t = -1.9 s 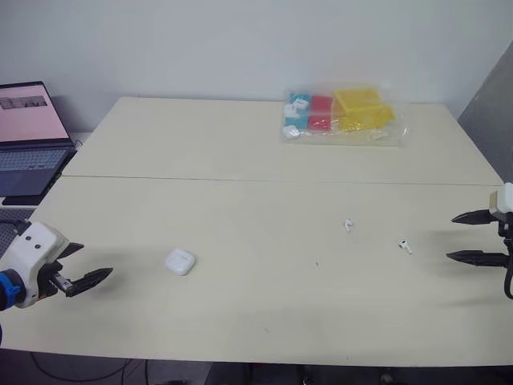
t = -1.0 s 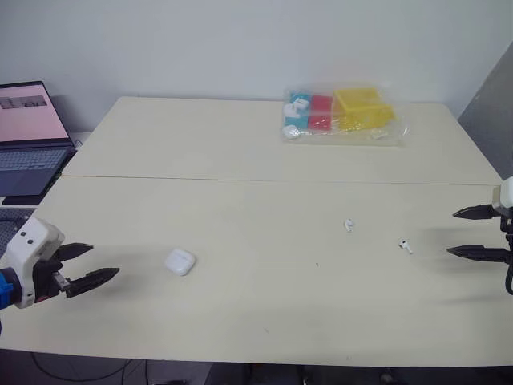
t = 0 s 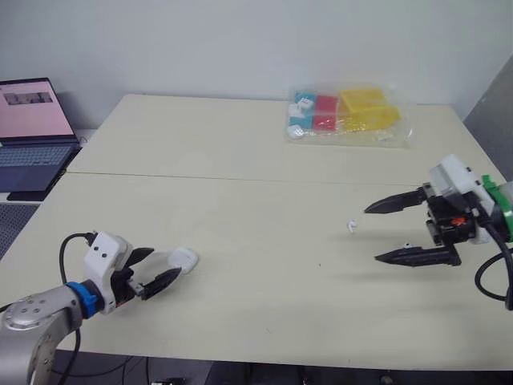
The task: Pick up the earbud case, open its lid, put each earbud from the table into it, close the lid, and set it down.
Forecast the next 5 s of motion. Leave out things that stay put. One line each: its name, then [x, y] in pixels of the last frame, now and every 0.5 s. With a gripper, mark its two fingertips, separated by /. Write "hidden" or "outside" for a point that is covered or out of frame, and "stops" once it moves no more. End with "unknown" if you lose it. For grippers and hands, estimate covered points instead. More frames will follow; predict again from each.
white earbud case: [184, 260] [184, 260] [184, 260] [184, 260] [179, 257] [196, 256] [252, 232] [284, 219] [288, 217] [289, 215] [296, 216]
left gripper: [155, 249]/[182, 268] [169, 248]/[194, 268] [172, 248]/[196, 266] [172, 247]/[197, 266] [170, 248]/[193, 262] [190, 245]/[208, 265] [252, 217]/[259, 245] [287, 203]/[287, 235] [292, 200]/[290, 234] [293, 199]/[291, 233] [292, 199]/[294, 234]
right gripper: [364, 212]/[374, 258] [344, 221]/[358, 269] [338, 221]/[351, 269] [318, 218]/[333, 267] [313, 217]/[329, 267] [321, 215]/[335, 265] [327, 212]/[327, 247] [315, 217]/[303, 237] [298, 218]/[283, 231] [291, 218]/[279, 227] [297, 216]/[288, 226]

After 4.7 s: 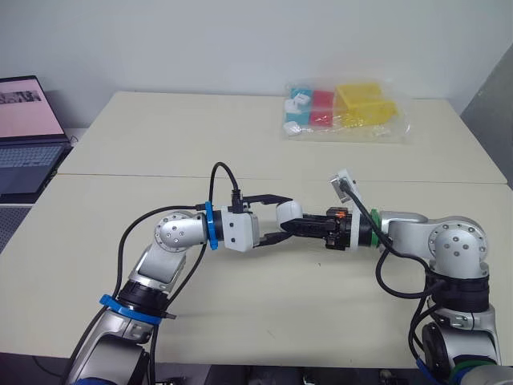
white earbud case: [289, 216] [300, 216] [311, 217] [313, 215] [306, 212] [306, 211] [305, 212] [301, 213] [303, 208] [306, 208] [305, 213]
left gripper: [293, 200]/[293, 233] [292, 199]/[295, 234] [290, 198]/[297, 235] [291, 198]/[302, 236] [296, 200]/[305, 233] [297, 202]/[306, 224] [297, 205]/[305, 220] [293, 208]/[301, 221] [299, 207]/[306, 219] [302, 207]/[309, 220] [301, 211]/[308, 224]
right gripper: [290, 218]/[280, 225] [301, 215]/[294, 226] [312, 211]/[308, 226] [314, 207]/[312, 224] [307, 203]/[306, 221] [308, 202]/[306, 220] [314, 200]/[314, 223] [329, 197]/[334, 233] [329, 177]/[331, 221] [312, 170]/[310, 215] [304, 172]/[304, 216]

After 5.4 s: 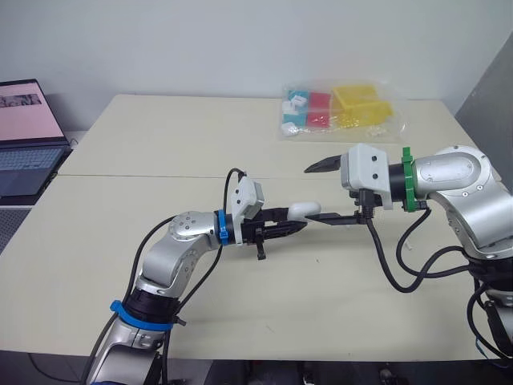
white earbud case: [305, 213] [308, 217] [301, 207] [299, 210] [304, 216] [306, 218] [307, 215] [305, 218] [305, 223] stops
white earbud: [406, 243] [406, 243] [406, 243] [404, 242] [403, 241] [403, 241] [402, 244] [391, 260] [403, 267] [407, 269] [407, 269]
left gripper: [301, 211]/[308, 224] [303, 219]/[310, 233] [297, 210]/[304, 223] [294, 214]/[302, 226] [299, 218]/[307, 232] [302, 219]/[310, 233] [302, 217]/[310, 231] [300, 218]/[307, 233] [300, 224]/[308, 238] stops
right gripper: [304, 172]/[304, 217] [306, 159]/[304, 205] [338, 143]/[330, 188] [390, 182]/[375, 215] [409, 217]/[388, 238] [410, 230]/[391, 244] [402, 240]/[396, 246] [390, 255]/[386, 264] [399, 262]/[398, 271] [405, 260]/[406, 279] [407, 253]/[409, 286]

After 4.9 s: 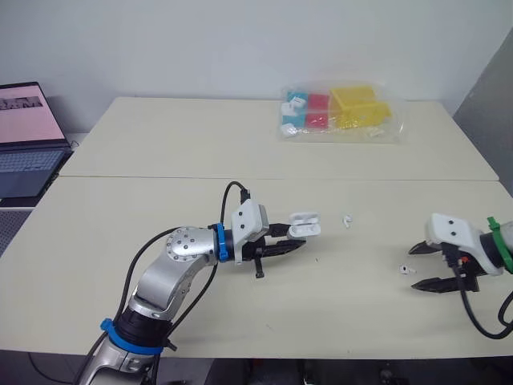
white earbud case: [304, 225] [311, 228] [313, 228] [311, 225] [307, 210] [304, 195] [301, 184] stops
white earbud: [407, 269] [407, 269] [407, 269] [400, 260] [370, 226] [340, 192] [315, 166] [313, 172] [311, 178] [309, 183] [306, 184]
left gripper: [299, 228]/[306, 241] [303, 229]/[312, 242] [305, 229]/[314, 241] [304, 226]/[313, 239] [302, 213]/[311, 224] [299, 200]/[309, 210] [297, 190]/[307, 199] stops
right gripper: [408, 253]/[411, 286] [404, 254]/[403, 285] [401, 257]/[400, 279] [396, 257]/[395, 264] [367, 222]/[364, 230] [338, 186]/[333, 196] [315, 159]/[307, 170] [312, 165]/[305, 176] [311, 171]/[304, 182] [313, 172]/[301, 190] [337, 165]/[318, 192]

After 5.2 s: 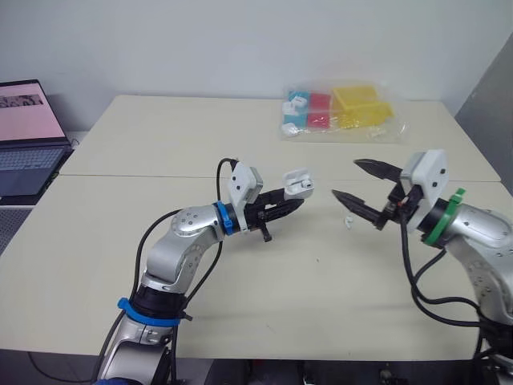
white earbud case: [298, 184] [294, 192] [295, 196] [294, 200] [293, 205] [294, 208] [296, 209] [298, 210] [300, 209] [301, 207] [301, 205]
white earbud: [305, 184] [302, 192] [302, 196] [302, 200] [301, 204] [302, 207] [304, 209] [306, 210] [308, 210] [309, 208] [309, 205]
white earbud: [348, 221] hidden hidden hidden hidden [393, 270] [395, 271] [397, 271] [396, 268] [393, 259] [390, 251]
left gripper: [295, 190]/[305, 200] [291, 197]/[300, 207] [291, 202]/[300, 211] [290, 205]/[300, 215] [289, 209]/[299, 219] [290, 212]/[299, 222] [292, 213]/[302, 223] [294, 214]/[304, 225] [296, 214]/[306, 225] [297, 212]/[306, 223] [297, 210]/[306, 221]
right gripper: [354, 161]/[332, 190] [361, 200]/[341, 215] [353, 213]/[337, 219] [359, 230]/[350, 235] [377, 252]/[374, 260] [389, 264]/[389, 276] [392, 260]/[390, 278] [395, 257]/[392, 280] [395, 253]/[392, 277] [391, 250]/[389, 267] [387, 246]/[386, 256]

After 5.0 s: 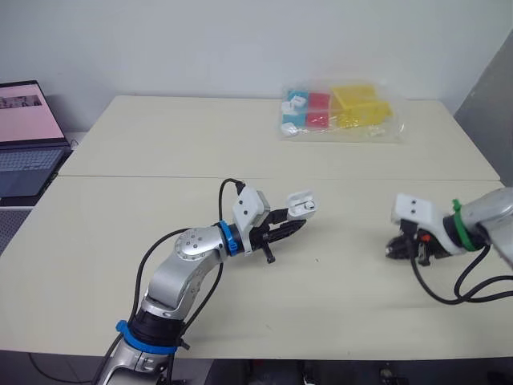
white earbud case: [301, 205] [301, 201] [299, 194] [298, 193] [298, 193] [297, 192] [297, 190] [298, 185] [301, 183] [303, 195] [308, 204]
white earbud: [309, 205] [309, 200] [307, 195] hidden hidden hidden hidden hidden [309, 182] [311, 196] [317, 205]
white earbud: [390, 251] [354, 190] [299, 170] [295, 177] [290, 183] [289, 185] [290, 184] [292, 184] [297, 185] [298, 198] [303, 206]
left gripper: [297, 210]/[306, 221] [297, 205]/[306, 215] [295, 199]/[305, 209] [294, 198]/[304, 208] [294, 198]/[303, 207] [293, 197]/[303, 206] [293, 196]/[303, 205] [295, 190]/[304, 200] [297, 189]/[306, 200] [299, 200]/[308, 211] [303, 207]/[312, 219]
right gripper: [387, 246]/[386, 256] [350, 185]/[347, 196] [299, 164]/[292, 174] [295, 171]/[287, 180] [290, 177]/[283, 187] [289, 179]/[282, 189] [290, 179]/[283, 188] [298, 174]/[278, 196] [315, 167]/[294, 190] [321, 146]/[309, 162] [308, 147]/[306, 151]

